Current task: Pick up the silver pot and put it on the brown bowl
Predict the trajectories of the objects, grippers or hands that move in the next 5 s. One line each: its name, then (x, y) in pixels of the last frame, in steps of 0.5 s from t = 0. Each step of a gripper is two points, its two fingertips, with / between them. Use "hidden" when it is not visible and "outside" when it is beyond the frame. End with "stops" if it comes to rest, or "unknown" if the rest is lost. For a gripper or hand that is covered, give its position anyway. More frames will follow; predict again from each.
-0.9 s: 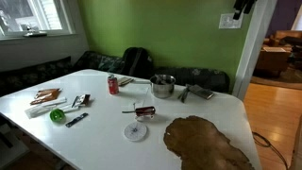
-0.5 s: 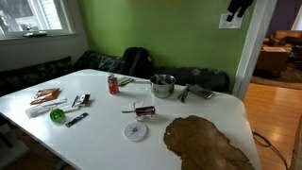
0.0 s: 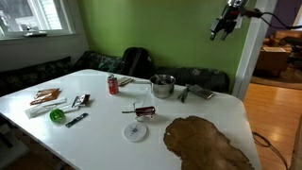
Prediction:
silver pot: (162, 86) (162, 86) (162, 86) (162, 86) (162, 86) (162, 86) (162, 86) (162, 86) (160, 87) (159, 92) (164, 90)
gripper: (222, 40)/(212, 40) (214, 43)/(204, 43) (199, 63)/(188, 63) (187, 73)/(176, 74) (184, 75)/(173, 75) (183, 82)/(172, 82) (179, 86)/(173, 86) (175, 86)/(175, 86) (172, 87)/(171, 87) (171, 86)/(171, 87) (176, 86)/(176, 86)

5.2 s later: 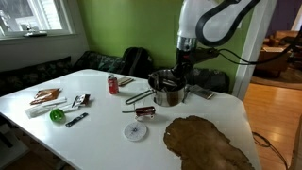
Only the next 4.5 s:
silver pot: (167, 88) (181, 80) (188, 99) (202, 115) (211, 124) (207, 126) (203, 128) (205, 133) stops
gripper: (180, 83)/(179, 83) (197, 77)/(196, 77) (202, 92)/(201, 93) (223, 111)/(222, 111) (221, 111)/(221, 112) (212, 115)/(212, 115) (214, 119)/(214, 120) (215, 123)/(215, 123) (210, 117)/(204, 120) (197, 92)/(187, 96)

